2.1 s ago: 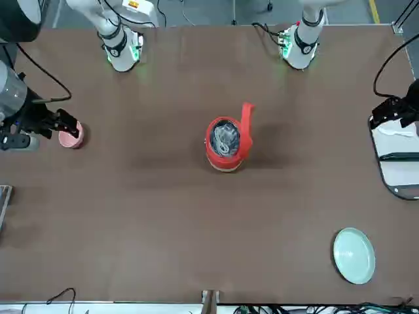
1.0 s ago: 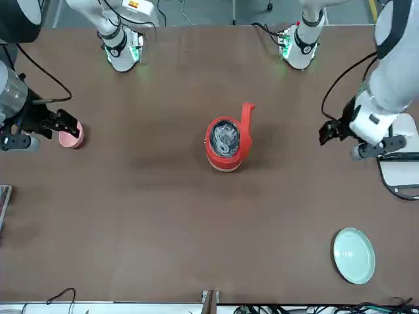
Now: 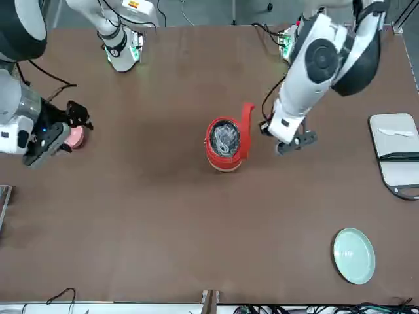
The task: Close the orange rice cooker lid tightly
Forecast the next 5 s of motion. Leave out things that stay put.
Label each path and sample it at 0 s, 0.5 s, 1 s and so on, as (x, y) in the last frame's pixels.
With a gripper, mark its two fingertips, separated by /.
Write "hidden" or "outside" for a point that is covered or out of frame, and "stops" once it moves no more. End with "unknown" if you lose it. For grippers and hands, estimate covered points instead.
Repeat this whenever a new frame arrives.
orange rice cooker lid: (247, 130) (246, 130) (239, 132) (232, 134) (226, 136) stops
left gripper: (92, 128)/(71, 151) (113, 137)/(104, 170) (132, 140)/(126, 170) (150, 143)/(148, 170) (168, 142)/(168, 166) (180, 129)/(182, 151) (192, 119)/(194, 140) (198, 118)/(199, 138) (197, 122)/(198, 141) (197, 125)/(197, 145) (198, 126)/(198, 147)
right gripper: (264, 134)/(287, 137) (245, 126)/(263, 133) (233, 130)/(250, 137) (221, 135)/(237, 140) (212, 140)/(227, 144) (223, 146)/(241, 148) (254, 156)/(276, 157) (294, 158)/(319, 157) (326, 141)/(354, 140) (357, 124)/(388, 124) (364, 122)/(395, 122)

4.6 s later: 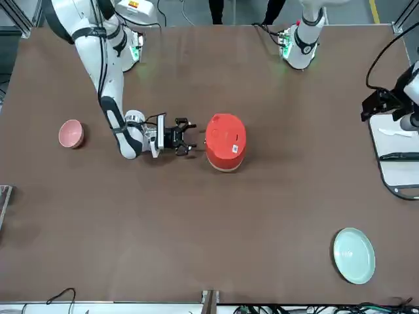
left gripper: (196, 126)/(197, 146) (198, 126)/(199, 147) (200, 127)/(200, 148) (202, 128)/(201, 149) (203, 130)/(201, 150) (204, 131)/(202, 150) (205, 133)/(203, 151) (205, 134)/(204, 151) (206, 133)/(205, 149) stops
right gripper: (363, 121)/(395, 120) (364, 123)/(395, 122) (364, 124)/(395, 124) (365, 125)/(396, 125) (367, 125)/(399, 124) (370, 125)/(402, 124) stops

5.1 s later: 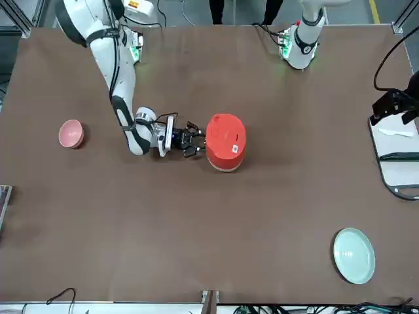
left gripper: (206, 135)/(206, 147) (198, 136)/(197, 153) (190, 137)/(189, 160) (175, 143)/(173, 169) (148, 157)/(147, 185) (133, 170)/(129, 198) (133, 175)/(123, 200) (124, 164)/(105, 177) (101, 151)/(76, 155) (78, 132)/(51, 134) (60, 122)/(33, 120)

